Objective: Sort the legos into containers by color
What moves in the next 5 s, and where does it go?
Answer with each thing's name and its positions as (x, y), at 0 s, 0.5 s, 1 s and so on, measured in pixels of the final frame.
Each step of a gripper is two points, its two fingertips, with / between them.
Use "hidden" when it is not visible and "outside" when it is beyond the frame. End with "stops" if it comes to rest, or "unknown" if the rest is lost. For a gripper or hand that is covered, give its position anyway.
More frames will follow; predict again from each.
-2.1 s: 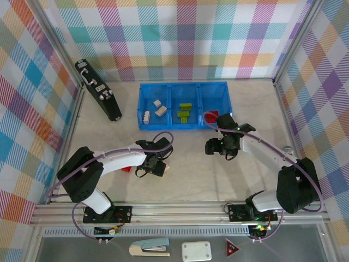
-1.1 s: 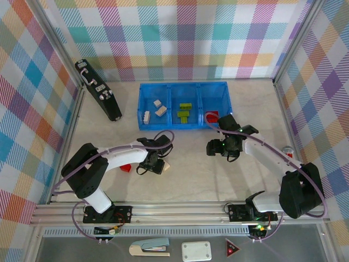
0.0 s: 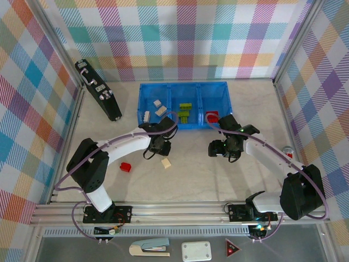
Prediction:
robot's left gripper: (159, 149)/(164, 150) (173, 133)/(178, 134) (181, 119)/(186, 120) (188, 119)/(193, 118) (190, 117)/(196, 116) (189, 117)/(195, 115) (181, 114)/(189, 113) (170, 128)/(178, 128) (164, 144)/(172, 144) (164, 155)/(175, 155) (158, 164)/(169, 163)
robot's right gripper: (213, 153)/(227, 154) (217, 153)/(232, 154) (219, 154)/(235, 156) (219, 155)/(235, 156) (219, 155)/(235, 156) (220, 156)/(235, 157) (219, 155)/(234, 157) (218, 155)/(233, 156) (216, 155)/(231, 156) (213, 155)/(227, 156) (212, 155)/(225, 155)

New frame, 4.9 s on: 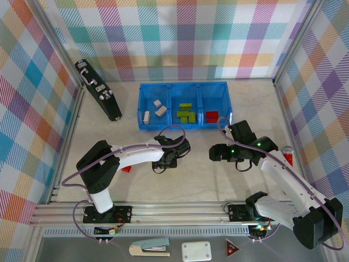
white lego brick: hidden hidden hidden (158, 155) (159, 155) (156, 147) (153, 137) (150, 127) (150, 119) (152, 115) hidden
robot's left gripper: (158, 164)/(169, 163) (161, 165)/(171, 165) (161, 164)/(171, 164) (152, 155)/(163, 154) (153, 154)/(163, 153) (154, 152)/(163, 152) (153, 138)/(161, 137) (146, 126)/(155, 125) (144, 119)/(152, 117) (149, 109)/(157, 109) (148, 103)/(156, 103)
robot's right gripper: (212, 155)/(225, 155) (211, 156)/(225, 156) (211, 156)/(225, 156) (211, 156)/(225, 156) (212, 155)/(226, 155) (213, 155)/(227, 155) (215, 157)/(229, 157) (219, 155)/(234, 155) (220, 154)/(236, 153) stops

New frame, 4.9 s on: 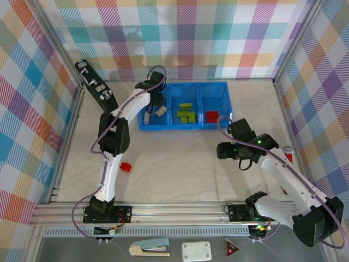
red lego brick: (125, 167) (125, 167) (125, 167) (125, 167) (125, 167) (125, 167) (125, 167) (125, 167) (125, 167) (125, 166) (137, 162)
robot's left gripper: (148, 102)/(156, 102) (148, 105)/(156, 106) (147, 109)/(156, 110) (144, 109)/(153, 108) (130, 117)/(140, 116) (121, 126)/(132, 125) (119, 127)/(130, 126) (119, 125)/(129, 124) stops
robot's right gripper: (221, 152)/(237, 152) (221, 153)/(237, 152) (221, 153)/(237, 152) (216, 152)/(231, 151) (198, 157)/(210, 153) (171, 172)/(177, 160) (148, 172)/(151, 158) (130, 171)/(133, 158) (126, 172)/(129, 162) (127, 171)/(128, 164) (139, 166)/(141, 160)

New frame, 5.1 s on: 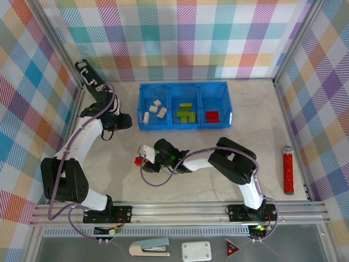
red lego brick: (139, 162) (160, 144) (193, 125) (209, 111) hidden (210, 107) stops
robot's left gripper: (118, 125)/(128, 123) (118, 125)/(128, 124) (119, 126)/(129, 124) (119, 126)/(129, 124) (119, 126)/(129, 124) (119, 127)/(129, 125) (118, 130)/(132, 126) (116, 132)/(133, 125) (109, 135)/(127, 129) (107, 134)/(126, 131) (111, 132)/(130, 130)
robot's right gripper: (141, 165)/(143, 159) (161, 149)/(164, 144) (192, 129)/(196, 126) (210, 110)/(215, 109) (208, 105)/(213, 105) (208, 103)/(216, 102) (210, 103)/(222, 102) (218, 116)/(237, 114) (235, 138)/(255, 139) (233, 133)/(252, 134) (231, 126)/(250, 126)

